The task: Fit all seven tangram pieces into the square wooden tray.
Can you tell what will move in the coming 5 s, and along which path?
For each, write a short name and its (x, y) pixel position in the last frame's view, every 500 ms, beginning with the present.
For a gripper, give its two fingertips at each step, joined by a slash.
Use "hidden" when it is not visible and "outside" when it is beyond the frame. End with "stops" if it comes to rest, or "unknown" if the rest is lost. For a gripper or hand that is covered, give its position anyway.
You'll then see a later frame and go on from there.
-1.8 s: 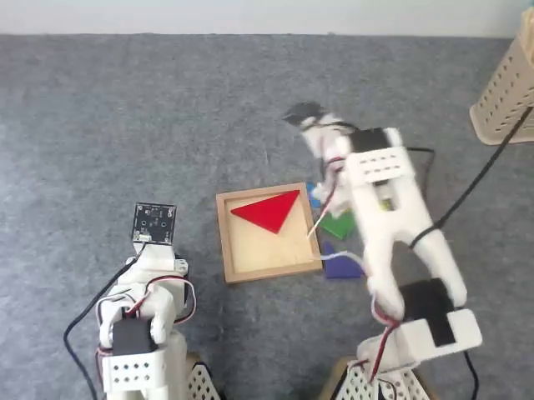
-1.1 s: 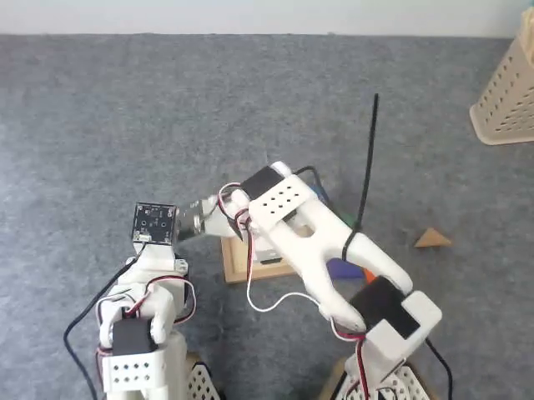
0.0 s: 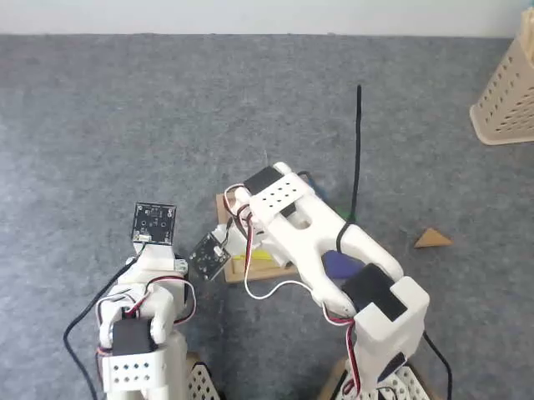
right gripper: (284, 263)/(267, 233) (281, 260)/(266, 229) (285, 249)/(275, 218) (295, 228)/(299, 203) (313, 242)/(326, 227) (320, 246)/(328, 240) (311, 243)/(318, 238) (301, 237)/(307, 232) (291, 228)/(298, 223) (282, 216)/(289, 211) (306, 224)/(314, 220)

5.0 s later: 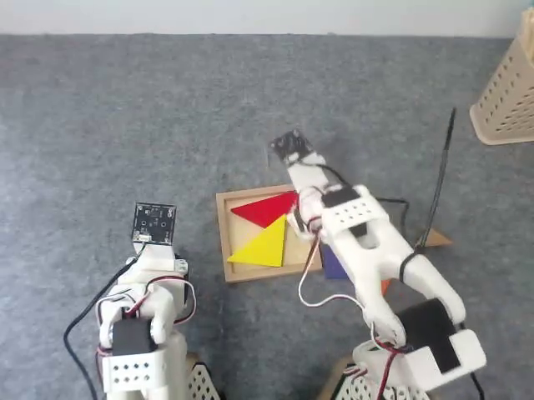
large yellow triangle: (264, 248) (261, 249) (253, 248) (251, 247) (249, 246) (244, 242) (240, 235) (242, 235) stops
right gripper: (306, 224)/(314, 220) (290, 227)/(297, 223) (265, 215)/(272, 210) (266, 230)/(272, 224) (270, 252)/(276, 246) (264, 248)/(270, 242) (264, 238)/(270, 233) (281, 232)/(287, 227) (298, 226)/(305, 222) (311, 221)/(319, 218) (312, 223)/(320, 220)

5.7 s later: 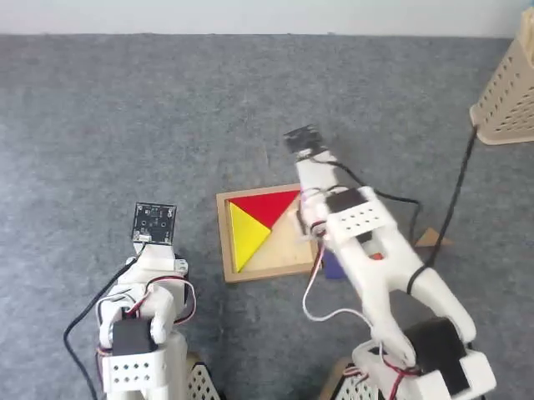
square wooden tray: (269, 233) (269, 233) (283, 231) (289, 232) (285, 236) stops
large yellow triangle: (246, 235) (246, 235) (261, 233) (266, 235) (260, 238) (260, 237) stops
large red triangle: (266, 206) (266, 206) (280, 204) (285, 206) (279, 209) stops
orange parallelogram: (376, 273) (376, 273) hidden hidden (380, 277) (380, 277) (380, 277) (380, 277) (381, 269) (389, 255) (396, 248)
purple triangle: (339, 265) (339, 265) (352, 271) (360, 274) (360, 275) hidden hidden (360, 275) (359, 268) (367, 253) (374, 246)
green square: hidden hidden hidden hidden hidden (360, 224) hidden hidden (357, 220) (355, 214) (354, 212)
right gripper: (313, 226)/(320, 223) (308, 224)/(315, 221) (324, 222)/(331, 219) (325, 222)/(333, 219) (300, 234)/(307, 230) (294, 245)/(303, 240) (331, 237)/(346, 232) (359, 251)/(383, 243) (366, 267)/(393, 257) (376, 256)/(401, 247) (384, 245)/(408, 238)

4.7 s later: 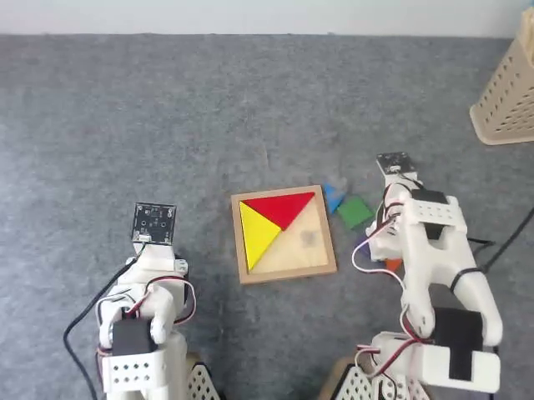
orange parallelogram: (395, 249) (396, 248) (395, 247) (388, 245) (385, 244) (388, 243) (394, 242) hidden hidden (386, 248) (384, 253)
purple triangle: (374, 247) (375, 245) (372, 242) (366, 239) (361, 238) (360, 238) stops
right gripper: (382, 250)/(407, 242) (385, 242)/(409, 235) (383, 244)/(407, 235) (384, 234)/(407, 228) (377, 236)/(401, 229) (373, 245)/(398, 235) (370, 237)/(396, 226) (356, 245)/(381, 233) (360, 248)/(384, 234) (372, 247)/(396, 232) (374, 245)/(397, 232)

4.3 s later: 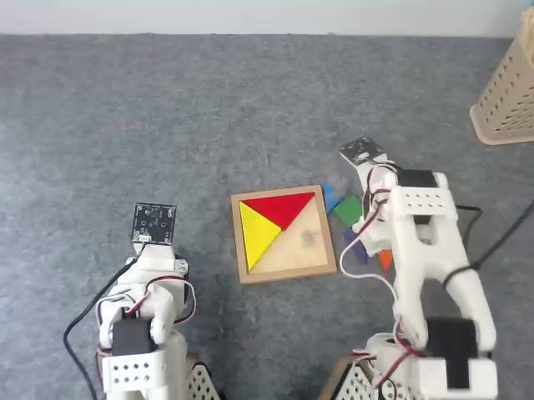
orange parallelogram: (386, 247) (385, 251) (384, 255) (383, 257) (383, 259) (376, 245) (330, 227) (308, 221) stops
right gripper: (371, 248)/(395, 233) (373, 246)/(397, 232) (375, 244)/(398, 231) (372, 251)/(395, 236) (372, 260)/(392, 245) (366, 241)/(386, 232) (320, 219)/(340, 213) (297, 214)/(317, 209) (300, 217)/(320, 211) (298, 222)/(320, 214) (304, 217)/(326, 208)

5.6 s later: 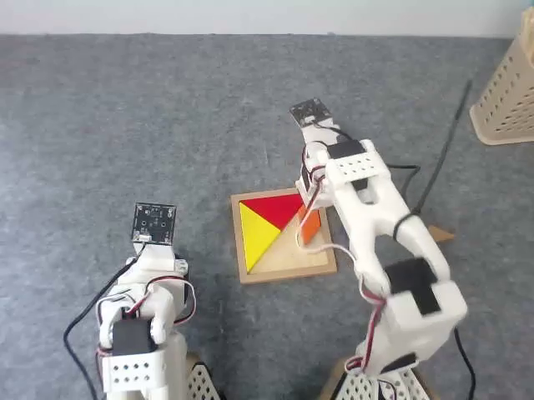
right gripper: (311, 206)/(332, 198) (360, 213)/(383, 203) (409, 238)/(431, 221) (426, 247)/(447, 229) (426, 240)/(443, 226) (400, 226)/(415, 215) (314, 224)/(330, 213) (289, 229)/(295, 212) (287, 228)/(287, 210) stops

